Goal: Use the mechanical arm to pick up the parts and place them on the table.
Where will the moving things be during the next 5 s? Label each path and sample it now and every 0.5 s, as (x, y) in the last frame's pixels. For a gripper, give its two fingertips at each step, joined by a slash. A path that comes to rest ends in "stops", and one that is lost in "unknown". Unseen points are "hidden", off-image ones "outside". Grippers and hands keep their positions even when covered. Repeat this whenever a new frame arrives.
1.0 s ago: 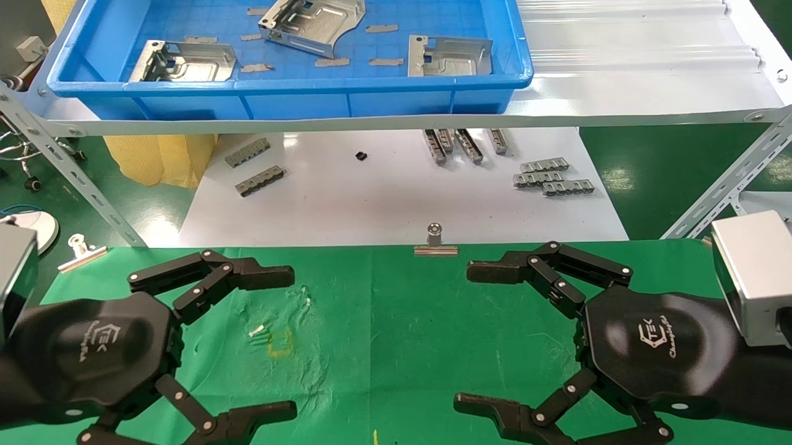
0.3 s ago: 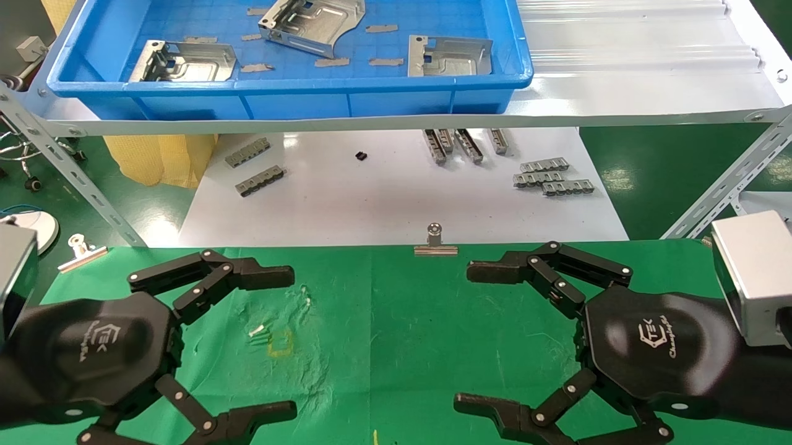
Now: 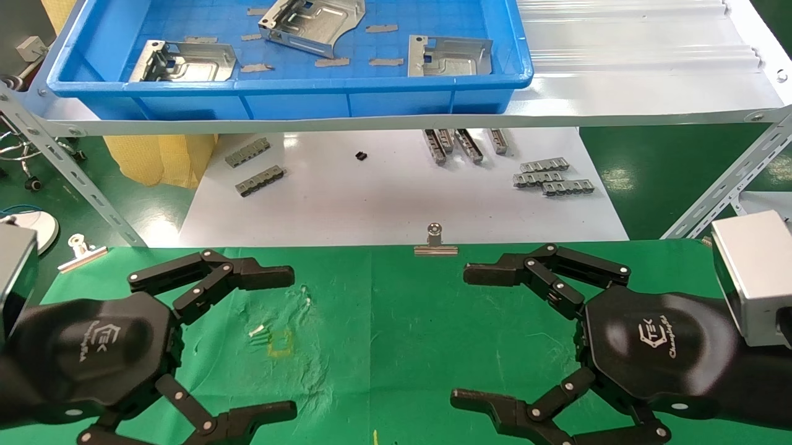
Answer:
stamped metal plate with curved cutout: (313, 21) (313, 21) (313, 21) (313, 21) (313, 21) (313, 21) (315, 22) (314, 21) (299, 9) (286, 22) (281, 131)
robot's left gripper: (289, 391)/(288, 284) (289, 391)/(288, 284) (292, 373)/(287, 268) (314, 105)/(281, 44) outside outside outside outside outside outside (277, 160)/(275, 149)
robot's right gripper: (459, 402)/(464, 275) (448, 380)/(453, 289) (440, 349)/(442, 312) (439, 334)/(440, 326) (439, 333)/(440, 327) (439, 337)/(440, 323) (441, 358)/(445, 305) (453, 391)/(458, 282) (461, 405)/(466, 273) stops

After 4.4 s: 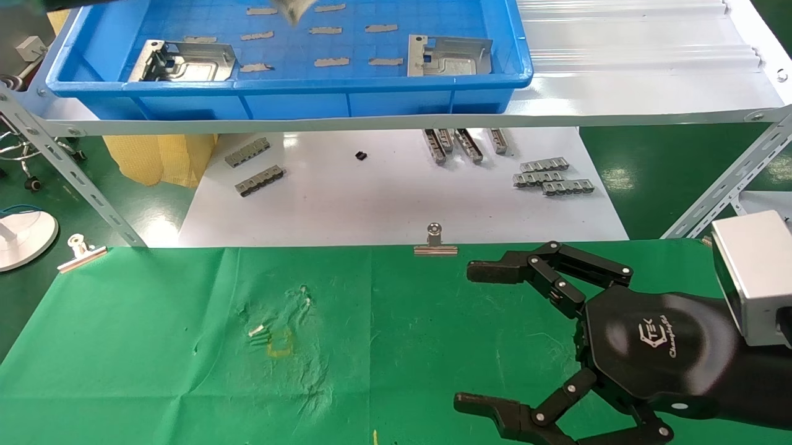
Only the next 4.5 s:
stamped metal plate with curved cutout: (287, 0) (282, 109) (277, 218) (272, 326) (274, 340) stops
robot's left gripper: outside (278, 112)/(275, 101) (275, 271)/(274, 263) (277, 296)/(277, 287) (282, 297)/(281, 279) (284, 303)/(277, 264) (284, 303)/(274, 250) (288, 296)/(274, 236) (288, 303)/(275, 234) (289, 343)/(281, 255)

